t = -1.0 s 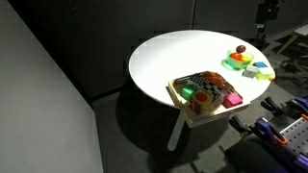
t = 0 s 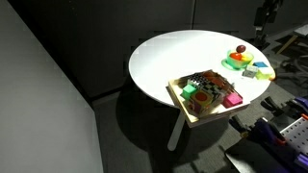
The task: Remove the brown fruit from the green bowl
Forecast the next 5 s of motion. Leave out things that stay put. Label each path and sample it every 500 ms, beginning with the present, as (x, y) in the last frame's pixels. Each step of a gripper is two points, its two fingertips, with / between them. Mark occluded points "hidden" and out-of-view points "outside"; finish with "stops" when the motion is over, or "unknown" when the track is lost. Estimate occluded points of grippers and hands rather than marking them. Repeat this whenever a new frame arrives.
gripper: (272, 23)/(260, 35) (256, 28)/(246, 38) (244, 38)/(235, 44) (243, 39)/(234, 45) (249, 41)/(239, 46) (254, 39)/(243, 44) (253, 40)/(241, 45) (252, 43)/(240, 47) (252, 42)/(241, 46) (251, 43)/(240, 47) (250, 44)/(239, 49)

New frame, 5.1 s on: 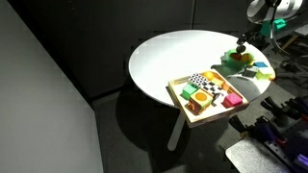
dark brown round fruit: (241, 49) (240, 49) (240, 48) (239, 48) (237, 53) (234, 59) (230, 64) (227, 69) (226, 71) stops
gripper: (249, 44)/(239, 49) (245, 47)/(237, 51) (243, 47)/(236, 50) (242, 46)/(236, 49) (240, 54)/(234, 57) (237, 59)/(232, 62) (233, 63)/(228, 66) (229, 67)/(225, 71) (230, 66)/(223, 71) (231, 59)/(223, 65) (237, 58)/(228, 64)

